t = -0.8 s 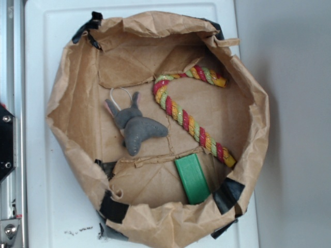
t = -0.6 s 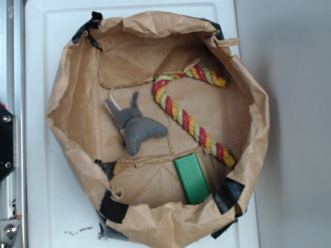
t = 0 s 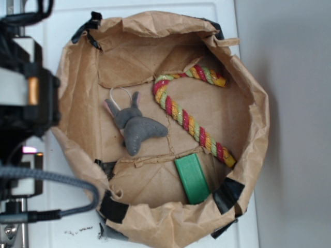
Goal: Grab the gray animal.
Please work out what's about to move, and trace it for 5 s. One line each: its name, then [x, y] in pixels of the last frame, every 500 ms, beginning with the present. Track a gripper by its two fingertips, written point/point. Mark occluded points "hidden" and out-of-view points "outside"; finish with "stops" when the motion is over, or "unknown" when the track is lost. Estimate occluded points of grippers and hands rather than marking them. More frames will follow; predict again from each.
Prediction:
gray plush rabbit: [136, 124] [136, 124] [136, 124] [136, 124] [139, 121] [122, 125] [126, 119] [129, 119] [143, 119] [148, 119] [148, 119]
robot's right gripper: [42, 86]/[43, 168] [48, 87]/[47, 168] [174, 82]/[156, 139] [183, 82]/[164, 135] [167, 76]/[148, 117] [133, 82]/[107, 117] [134, 68]/[106, 109] [120, 75]/[93, 111] [137, 83]/[123, 107] [150, 90]/[146, 101] [154, 67]/[142, 90]

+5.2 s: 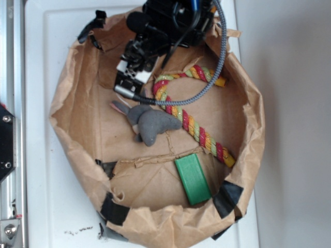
robot's right gripper: [157, 62]/[139, 93] [161, 59]/[138, 97] [140, 85]/[112, 121] [153, 111]/[132, 153] [176, 131]/[163, 176] [180, 141]/[172, 175] [178, 154]/[173, 168] [177, 117]/[171, 132] [188, 88]/[180, 109] [194, 76]/[177, 122] [180, 94]/[160, 136]

